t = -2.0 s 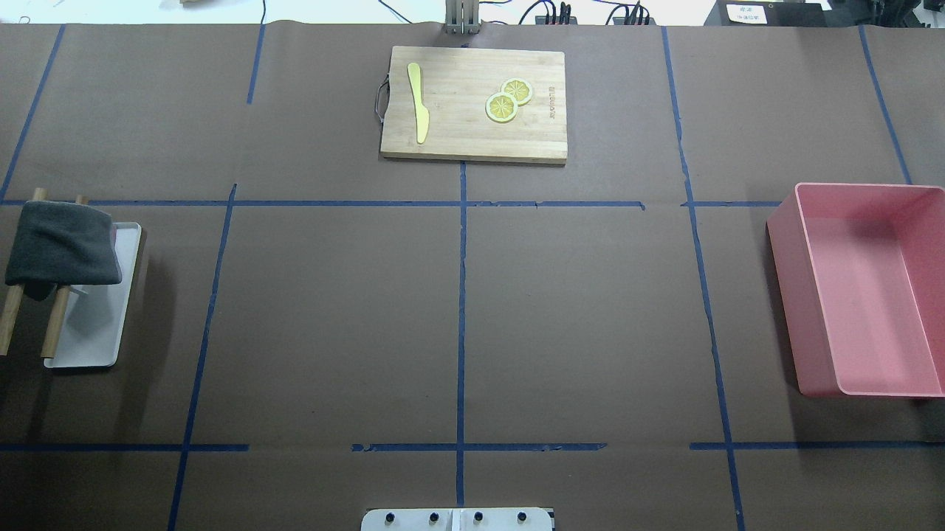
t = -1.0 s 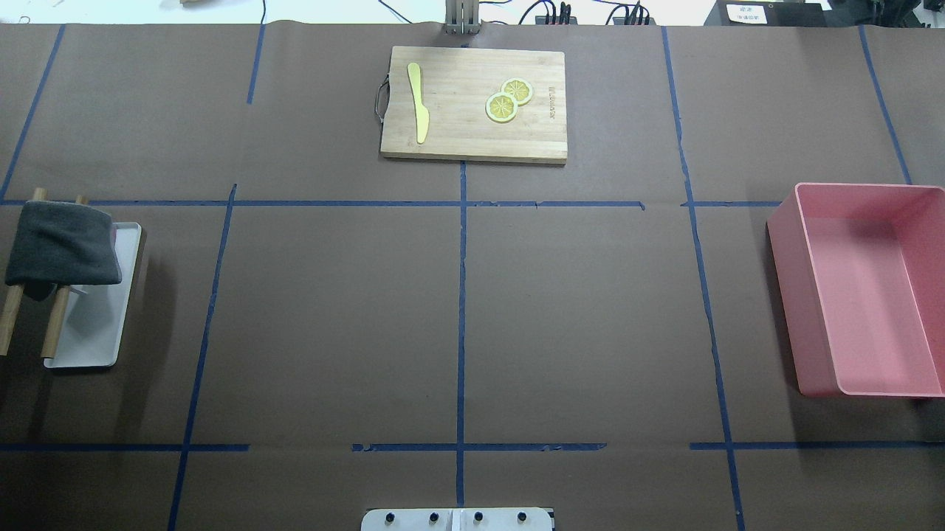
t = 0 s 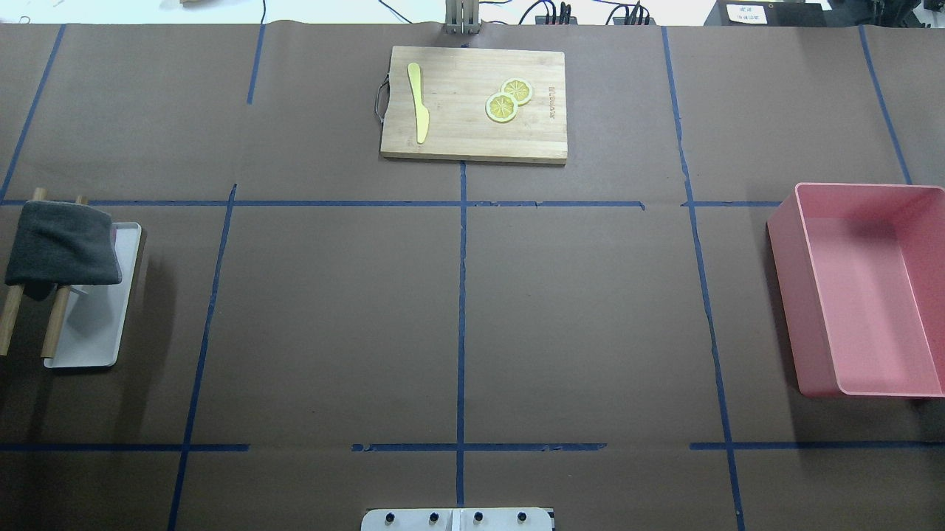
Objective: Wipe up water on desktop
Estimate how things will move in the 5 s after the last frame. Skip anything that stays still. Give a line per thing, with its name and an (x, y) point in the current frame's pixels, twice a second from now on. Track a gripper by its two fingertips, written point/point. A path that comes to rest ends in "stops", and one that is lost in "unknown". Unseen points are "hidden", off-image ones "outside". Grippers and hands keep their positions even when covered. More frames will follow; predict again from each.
robot's left gripper: outside outside outside outside/(24, 240) outside/(37, 248) (8, 260)/(32, 257) (17, 265)/(27, 263) (16, 265)/(27, 264) (15, 266)/(26, 264) (11, 266)/(28, 263) (7, 263)/(24, 260)

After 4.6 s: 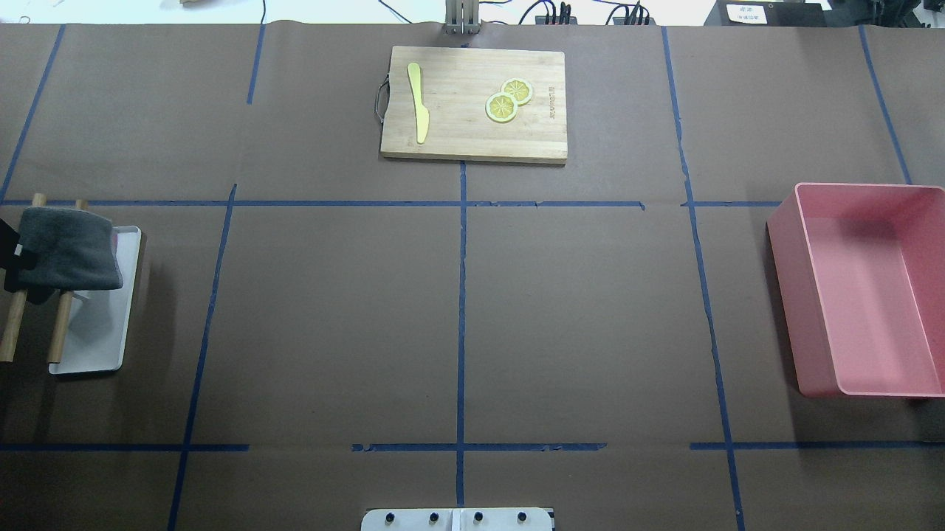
dark grey cloth: (64, 251) (63, 249) (62, 248) (62, 248) (62, 248) (61, 248) (54, 241) (44, 232) (35, 216) (33, 194) (125, 184)
robot's left gripper: (11, 266)/(28, 263) (2, 260)/(21, 257) outside/(16, 252) (0, 254)/(18, 251) (2, 254)/(19, 251) (9, 254)/(14, 253) (6, 250)/(6, 250) outside outside (10, 130)/(11, 130) (139, 121)/(140, 121)

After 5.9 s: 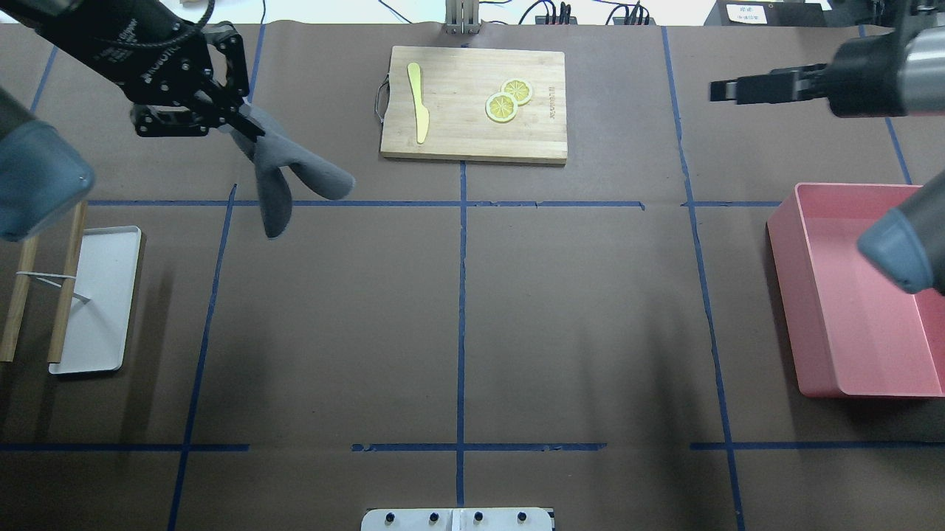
dark grey cloth: (286, 167) (329, 156) (383, 145) (431, 158) (443, 176) (458, 200) (464, 210) (459, 206) (455, 202) (461, 199) (491, 202)
robot's left gripper: (261, 133)/(262, 132) (311, 128)/(312, 127) (371, 110)/(372, 109) (416, 125)/(416, 124) (438, 157)/(438, 157) (450, 172)/(450, 171) (454, 180)/(455, 179) (453, 182)/(453, 181) (453, 182)/(453, 181) (435, 200)/(465, 159) (392, 190)/(437, 126)
robot's right gripper: (713, 95)/(754, 89) (587, 116)/(632, 102) (514, 169)/(561, 144) (487, 215)/(533, 182) (455, 231)/(506, 195) (453, 230)/(504, 194) (451, 229)/(500, 195) (460, 220)/(479, 207) (465, 217)/(468, 215) (464, 218)/(467, 216) (489, 221)/(492, 218)

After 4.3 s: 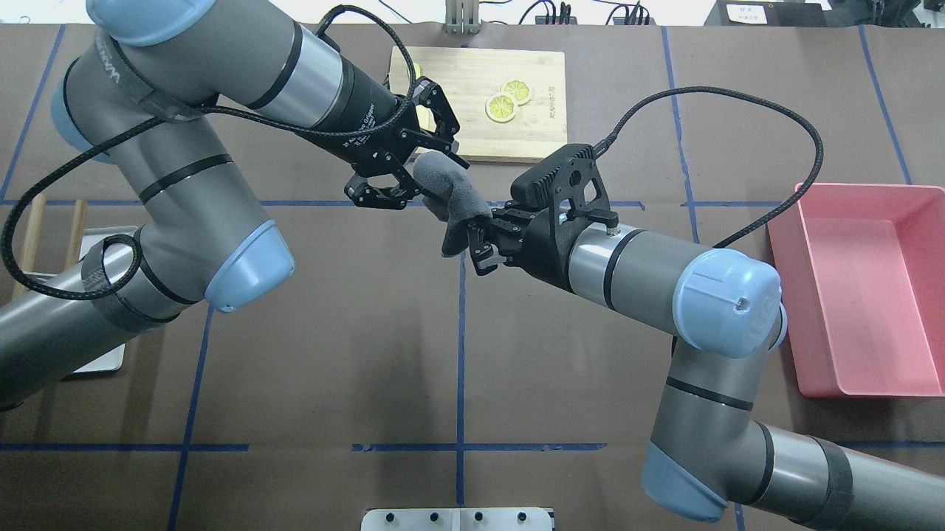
dark grey cloth: (452, 198) (482, 201) (523, 212) (589, 238) (654, 263) (658, 276) (644, 289) (617, 327) (600, 362) (601, 364) (617, 336)
robot's left gripper: (443, 194)/(461, 168) (412, 201)/(457, 138) (324, 168)/(369, 105) (221, 138)/(267, 71) (90, 145)/(135, 82) outside outside stops
robot's right gripper: (464, 218)/(467, 216) (471, 218)/(474, 216) (537, 222)/(540, 220) (592, 243)/(595, 241) (652, 267)/(655, 264) (662, 269)/(664, 267) (645, 291)/(648, 289) (616, 329)/(619, 327) (590, 364)/(592, 362) (585, 379)/(587, 377) (618, 321)/(620, 319)

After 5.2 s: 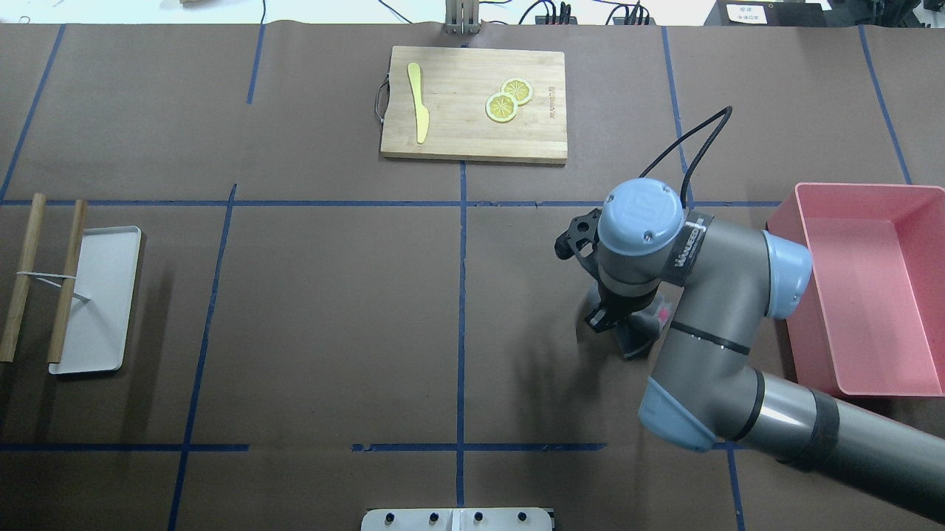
dark grey cloth: (628, 316) (638, 280) (630, 281) (606, 312) (589, 331) (613, 282) (769, 164) (864, 162) (862, 216) (861, 270) (859, 313)
robot's right gripper: (629, 302)/(632, 300) (635, 272)/(637, 270) (609, 291)/(611, 289) (580, 332)/(582, 331) (571, 346)/(573, 344) (630, 260)/(633, 258) (766, 162)/(770, 161) (893, 186)/(897, 185) outside (942, 283)/outside (920, 277)/outside

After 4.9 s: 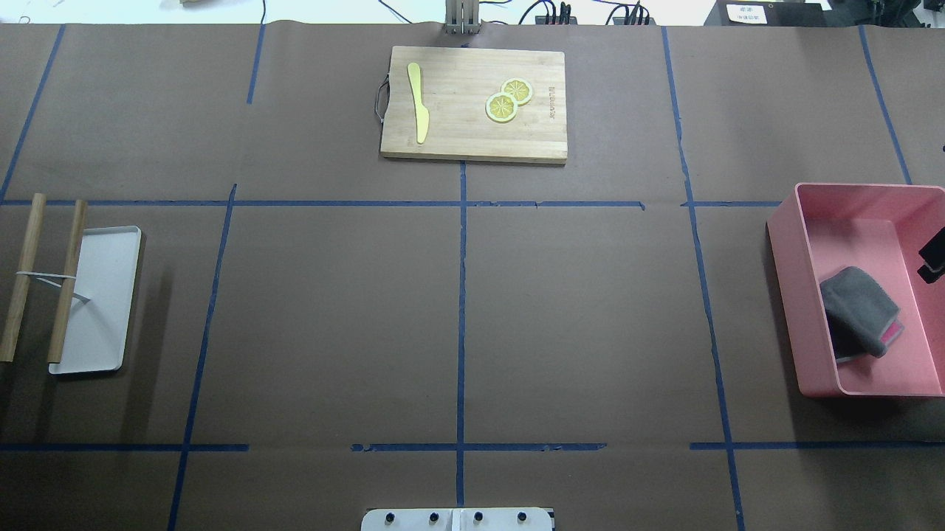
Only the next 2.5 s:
robot's right gripper: (922, 281)/outside outside outside outside outside outside

